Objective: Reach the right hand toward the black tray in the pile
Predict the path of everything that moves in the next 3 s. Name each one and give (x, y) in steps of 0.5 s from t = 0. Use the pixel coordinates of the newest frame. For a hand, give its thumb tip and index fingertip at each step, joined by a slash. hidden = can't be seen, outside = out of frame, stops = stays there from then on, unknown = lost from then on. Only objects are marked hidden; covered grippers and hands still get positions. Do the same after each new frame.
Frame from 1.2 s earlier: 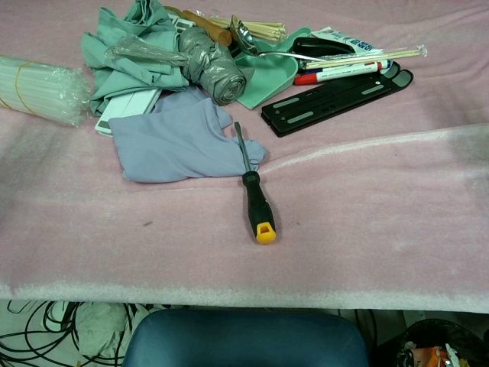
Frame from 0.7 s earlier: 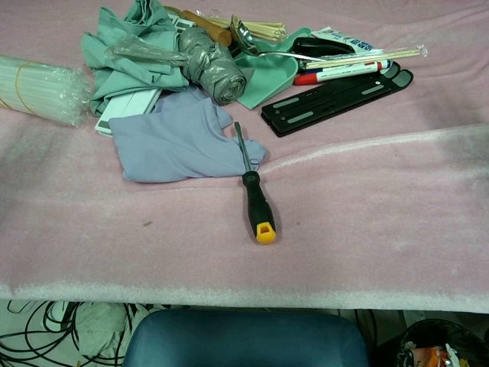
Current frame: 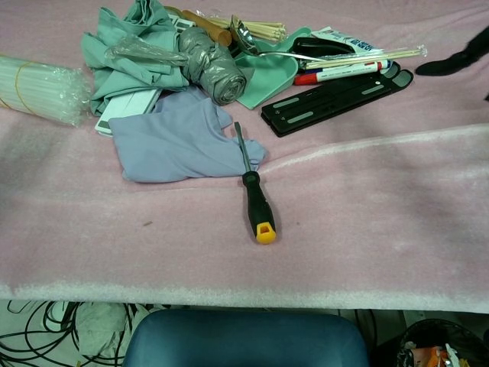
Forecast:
black folding tray: (337, 98) (337, 98) (337, 98) (337, 98) (339, 97) (329, 66) (315, 34)
red-capped marker: (338, 73) (338, 73) (338, 73) (338, 73) (338, 75) hidden (335, 92)
blue-capped marker: (348, 68) (348, 68) (348, 68) hidden hidden hidden (343, 84)
white tube with blue lettering: (350, 44) (350, 44) (350, 44) (350, 44) (351, 46) (356, 49) (361, 52)
five-fingered robot hand: (416, 71)/(386, 0) (335, 109)/(288, 41) (331, 122)/(290, 72) (328, 132)/(287, 91) (325, 124)/(298, 91) (321, 89)/(292, 44) (313, 55)/(281, 0)

